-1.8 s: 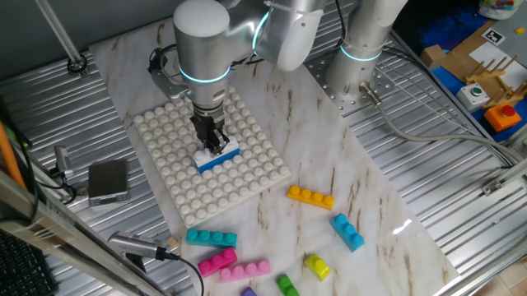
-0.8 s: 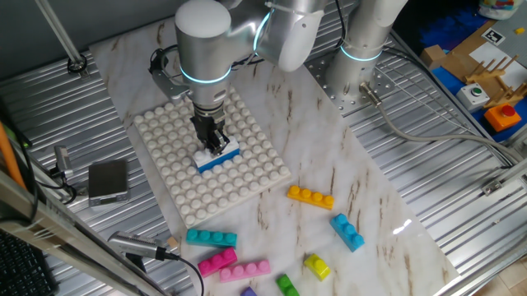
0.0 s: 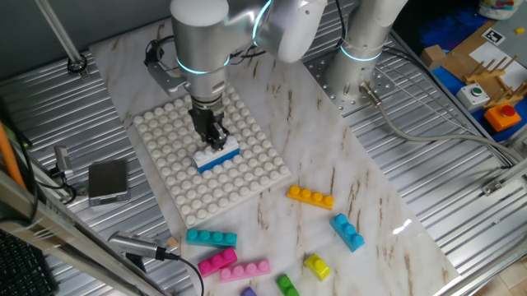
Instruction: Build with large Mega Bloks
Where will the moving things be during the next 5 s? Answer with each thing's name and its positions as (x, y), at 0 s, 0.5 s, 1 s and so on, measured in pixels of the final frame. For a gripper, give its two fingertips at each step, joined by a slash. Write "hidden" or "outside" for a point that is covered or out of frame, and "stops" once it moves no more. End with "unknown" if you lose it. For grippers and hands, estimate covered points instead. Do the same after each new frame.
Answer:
gripper: (215, 151)/(206, 142) (213, 145)/(209, 141) (209, 147)/(209, 147) (209, 149)/(209, 149) (211, 146)/(211, 146) (220, 143)/(220, 143) (223, 145)/(223, 145) (224, 144)/(224, 144) (219, 137)/(219, 137) (207, 140)/(207, 140) (207, 141)/(207, 141)

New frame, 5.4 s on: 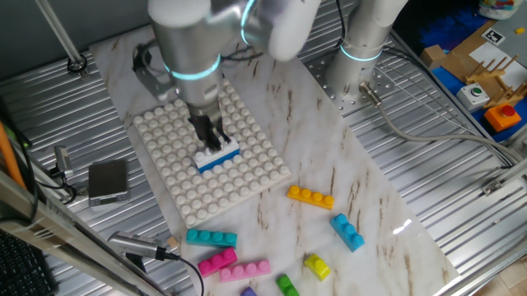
gripper: (213, 149)/(213, 149) (230, 179)/(230, 179) (235, 182)/(235, 182) (234, 183)/(234, 183) (233, 198)/(233, 198) (237, 224)/(237, 224) (243, 223)/(243, 223) (243, 224)/(243, 224) (244, 229)/(244, 229) (250, 253)/(250, 253) (254, 266)/(250, 259)

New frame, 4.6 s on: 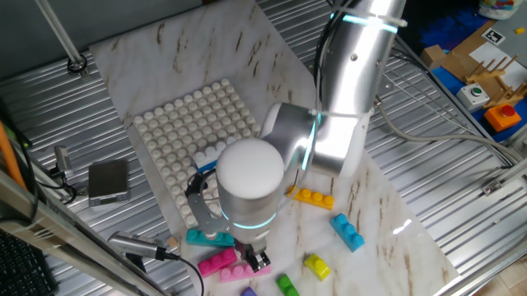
light pink four-stud block: (245, 271) (245, 271) (245, 271) (245, 271) (245, 271) (245, 271) (244, 272) (244, 271) (247, 263) (250, 250) (252, 241)
gripper: (250, 256)/(250, 256) (255, 269)/(249, 258) (258, 278)/(246, 254) (258, 277)/(248, 255) (259, 277)/(250, 255) (257, 277)/(250, 258) (255, 275)/(250, 264) (254, 273)/(250, 265) (258, 267)/(254, 259) (261, 250)/(256, 243) (264, 238)/(259, 230)

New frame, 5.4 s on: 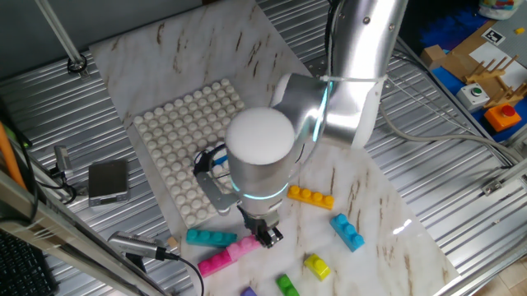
light pink four-stud block: (252, 243) (241, 224) (228, 194) (226, 192) (221, 184) (219, 166) (219, 143) (220, 145) (216, 144) stops
gripper: (264, 240)/(258, 233) (256, 230)/(251, 222) (238, 192)/(232, 185) (236, 189)/(230, 182) (235, 188)/(230, 181) (225, 155)/(220, 149) (226, 141)/(220, 136) (226, 143)/(221, 138) (226, 143)/(221, 137) (220, 138)/(215, 132) (221, 139)/(215, 134)

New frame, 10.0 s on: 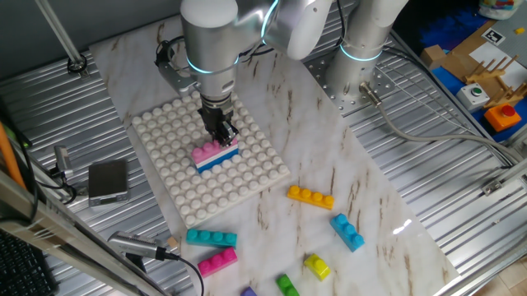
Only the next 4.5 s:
gripper: (222, 146)/(217, 141) (222, 147)/(217, 141) (222, 147)/(217, 142) (222, 147)/(217, 142) (222, 147)/(217, 142) (221, 146)/(215, 141) (221, 146)/(216, 140) (223, 146)/(214, 137) (223, 142)/(211, 130) (215, 140)/(213, 138)

